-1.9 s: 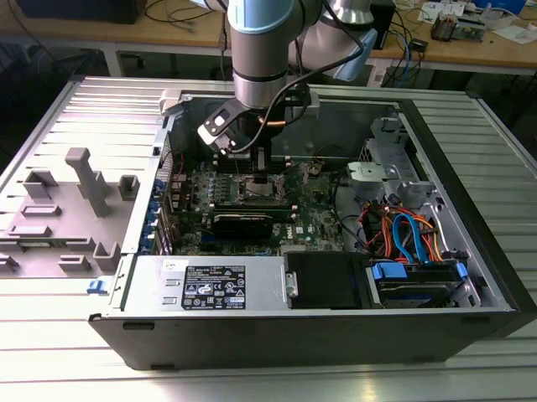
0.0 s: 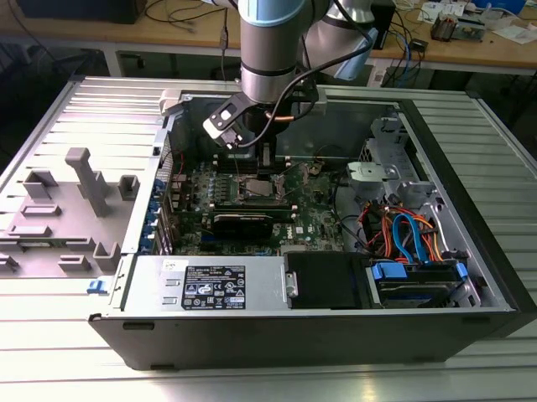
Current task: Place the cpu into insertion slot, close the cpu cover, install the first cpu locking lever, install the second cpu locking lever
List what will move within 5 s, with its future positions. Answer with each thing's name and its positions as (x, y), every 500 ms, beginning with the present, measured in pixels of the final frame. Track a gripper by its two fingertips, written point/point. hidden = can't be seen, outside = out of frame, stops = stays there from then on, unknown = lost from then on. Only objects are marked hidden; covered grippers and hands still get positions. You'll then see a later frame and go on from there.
gripper: (264, 178)/(264, 178) (264, 178)/(264, 178) (267, 178)/(266, 178) (267, 178)/(267, 177) (269, 178)/(269, 177) (271, 177)/(271, 177) (271, 174)/(271, 174) (272, 172)/(272, 172) (272, 170)/(272, 170) stops

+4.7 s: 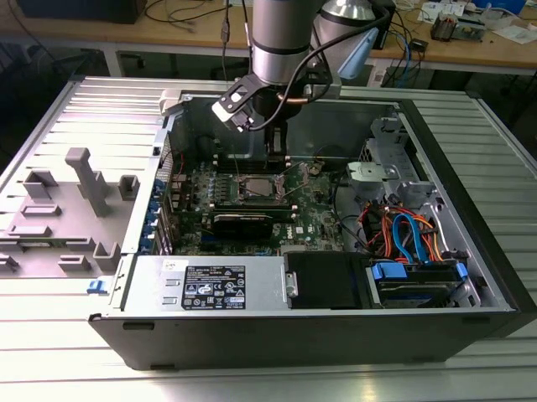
gripper: (272, 167)/(272, 167) (273, 167)/(273, 167) (273, 167)/(273, 167) (273, 167)/(273, 167) (281, 167)/(281, 167) (283, 167)/(283, 166) (285, 164)/(285, 164) (292, 164)/(292, 164) (300, 164)/(300, 164) (305, 164)/(305, 164) (306, 164)/(306, 164)

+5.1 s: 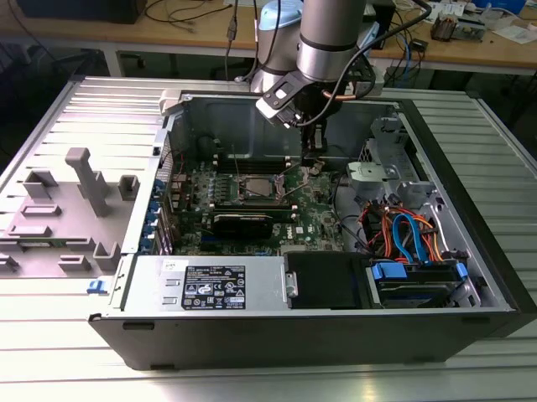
gripper: (306, 164)/(306, 164) (307, 164)/(307, 164) (307, 164)/(307, 164) (311, 164)/(311, 164) (315, 165)/(315, 164) (318, 166)/(318, 165) (318, 168)/(318, 167) (317, 170)/(317, 170) (316, 173)/(316, 172) stops

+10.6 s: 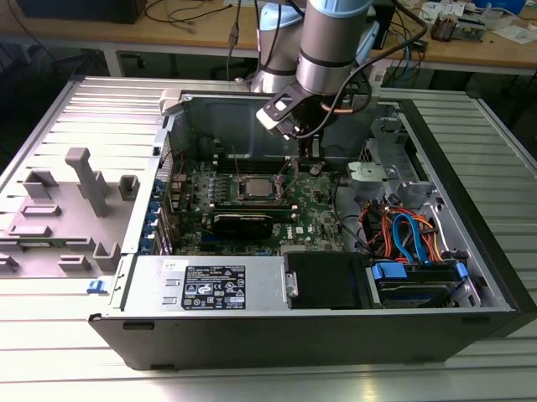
gripper: (303, 170)/(303, 169) (301, 169)/(301, 169) (300, 169)/(300, 169) (299, 169)/(298, 169) (297, 169)/(297, 169) (297, 169)/(297, 169) (296, 169)/(296, 169) (295, 169)/(295, 169) (294, 169)/(294, 169) stops

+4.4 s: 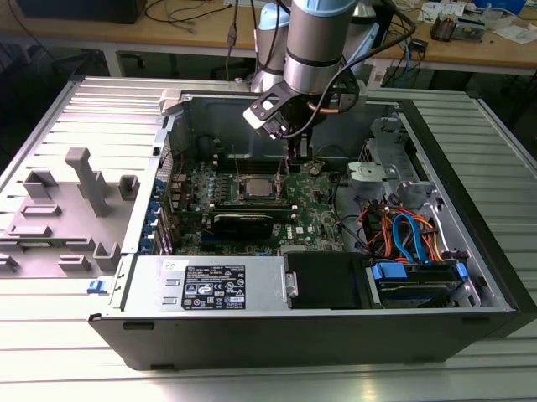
metal CPU socket cover: (282, 175) (281, 175) (279, 175) (274, 178) (262, 185) stops
gripper: (293, 169)/(293, 169) (291, 169)/(291, 169) (289, 169)/(288, 169) (287, 169)/(287, 169) (286, 169)/(286, 169) (286, 169)/(286, 169) (285, 169)/(285, 169) (283, 169)/(283, 169) (281, 169)/(281, 169) (279, 170)/(279, 169) (273, 171)/(273, 171)

